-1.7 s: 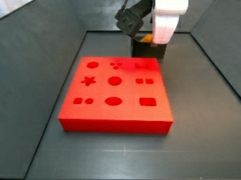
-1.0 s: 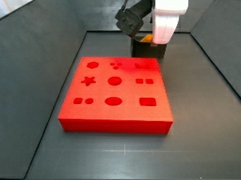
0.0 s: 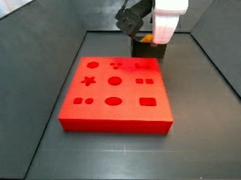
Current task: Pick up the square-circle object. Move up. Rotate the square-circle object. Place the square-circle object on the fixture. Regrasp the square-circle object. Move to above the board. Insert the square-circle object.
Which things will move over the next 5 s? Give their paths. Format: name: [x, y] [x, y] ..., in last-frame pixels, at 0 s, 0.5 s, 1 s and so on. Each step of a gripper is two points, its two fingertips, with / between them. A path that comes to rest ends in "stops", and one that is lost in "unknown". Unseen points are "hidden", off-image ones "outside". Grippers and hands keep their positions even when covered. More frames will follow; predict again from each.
orange two-pronged square-circle peg: [147, 44] [148, 35] [144, 26] [130, 12] [110, 5] [107, 8] [104, 10] [105, 10] [105, 10] [105, 12] [105, 18]
gripper: [154, 45]/[153, 26] [154, 45]/[153, 26] [149, 26]/[149, 18] [133, 6]/outside outside outside outside outside outside stops

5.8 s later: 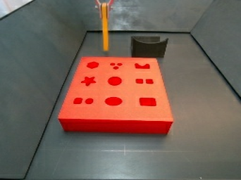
orange two-pronged square-circle peg: [105, 27] [106, 32] stops
gripper: [100, 17]/[111, 18] [101, 24]/[112, 24] [101, 24]/[112, 24] [94, 19]/[119, 19] [92, 2]/[118, 1] [92, 2]/outside [94, 3]/outside [97, 4]/outside [102, 5]/outside [107, 5]/outside [111, 4]/outside

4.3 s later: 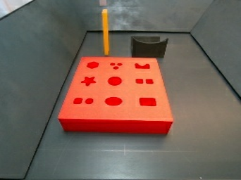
orange two-pronged square-circle peg: [106, 32] [106, 32] [106, 32] [106, 32] [106, 32] [106, 32] [105, 32] [102, 25] [97, 13] [94, 7] hidden
gripper: [105, 5]/outside [110, 4]/outside [114, 4]/outside [117, 3]/[94, 0] [118, 2]/[92, 1] [117, 8]/[91, 7] [117, 25]/[93, 24] [108, 18]/[97, 17] outside outside outside

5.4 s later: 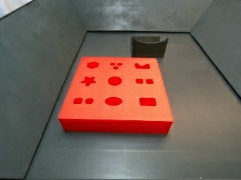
orange two-pronged square-circle peg: hidden [98, 0] [107, 7] [107, 8] [108, 11] [109, 15] [106, 19] [93, 28] [83, 43] [78, 60] [75, 68]
gripper: outside outside outside outside outside outside outside [93, 11]/[89, 4] [75, 37]/[77, 28] [71, 58]/[75, 48] [68, 66]/[72, 55]

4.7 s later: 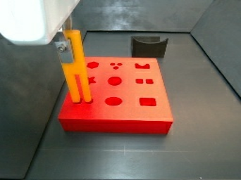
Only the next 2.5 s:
orange two-pronged square-circle peg: [76, 67] [75, 69] [77, 75] [74, 82] [81, 84] [88, 86]
red board with shaped holes: [116, 94] [116, 94] [115, 95] [113, 97] [118, 96] [122, 94]
gripper: [70, 64]/[73, 54] [69, 66]/[73, 55] [72, 72]/[78, 62] [66, 82]/[73, 70] [75, 86]/[81, 74] [83, 87]/[89, 76]

